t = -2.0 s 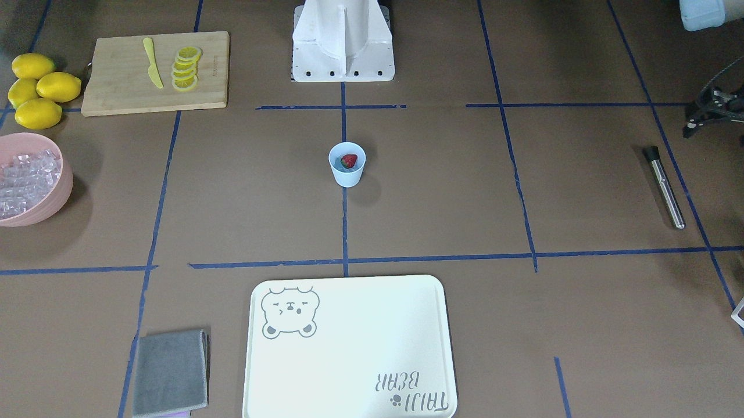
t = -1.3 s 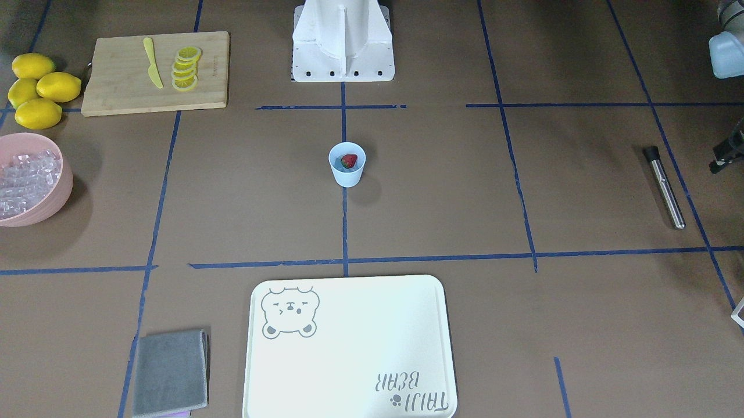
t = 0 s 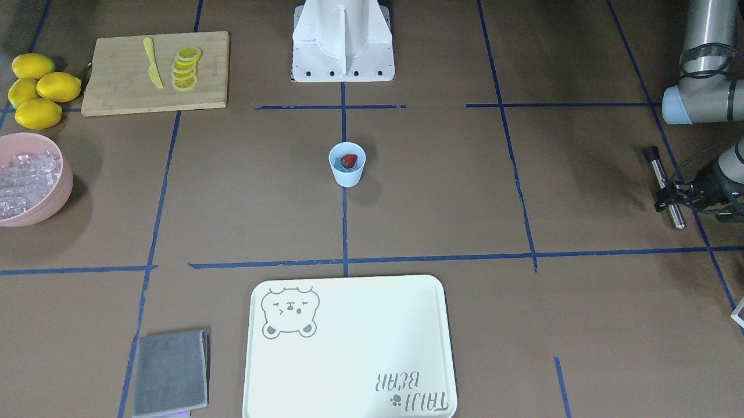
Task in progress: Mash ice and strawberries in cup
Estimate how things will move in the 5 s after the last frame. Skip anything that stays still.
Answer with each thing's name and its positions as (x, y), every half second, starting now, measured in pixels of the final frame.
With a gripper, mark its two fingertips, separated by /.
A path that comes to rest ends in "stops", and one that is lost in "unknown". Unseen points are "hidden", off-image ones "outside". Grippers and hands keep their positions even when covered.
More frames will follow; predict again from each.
steel muddler with black tip: (664, 187) (665, 187) (662, 189) (640, 192) (568, 177) (495, 162) (417, 140) (356, 122) (354, 126) (351, 130) (350, 134)
robot's left gripper: (693, 209)/(657, 209) (685, 211)/(658, 211) (674, 214)/(662, 213) (659, 224)/(646, 220) (604, 222)/(591, 213) (504, 186)/(493, 172) (393, 146)/(384, 130) (349, 111)/(341, 97) (354, 122)/(346, 109) (347, 120)/(340, 109) (348, 127)/(341, 115)

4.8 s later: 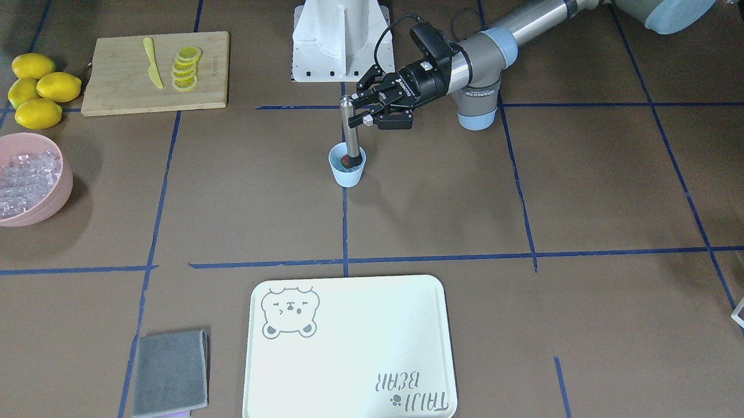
steel muddler with black tip: (350, 132) (351, 135) (351, 137) (348, 135) (340, 126) (347, 126) (369, 138) (391, 149) (449, 161) (522, 173) (599, 167)
robot's left gripper: (347, 124)/(340, 112) (349, 129)/(341, 118) (347, 130)/(340, 119) (346, 129)/(339, 118) (338, 118)/(330, 107) (324, 109)/(316, 97) (331, 125)/(321, 115) (363, 145)/(353, 137) (433, 173)/(422, 166) (519, 188)/(506, 182) (604, 187)/(587, 182)

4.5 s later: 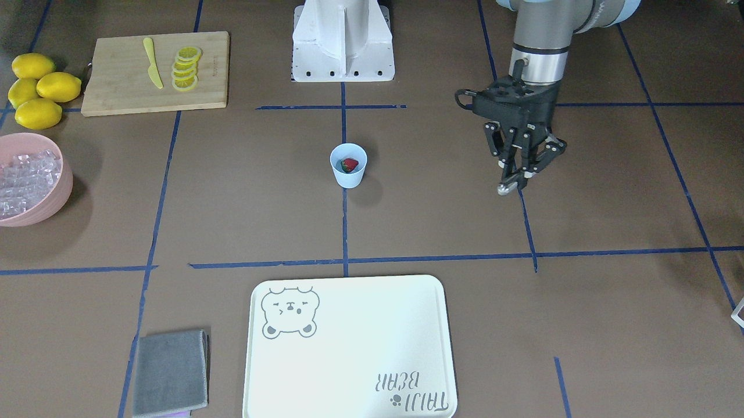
steel muddler with black tip: (522, 173) (599, 167) (643, 158) (662, 149) (666, 159) (670, 170) (668, 174) (664, 176) (660, 178) stops
robot's left gripper: (519, 188)/(505, 182) (603, 187)/(586, 182) (664, 190)/(646, 187) (673, 178)/(658, 178) (679, 195)/(665, 195) (683, 198)/(670, 199) (681, 198)/(669, 199) (688, 198)/(655, 200) (678, 193)/(640, 192) (723, 180)/(679, 176) outside

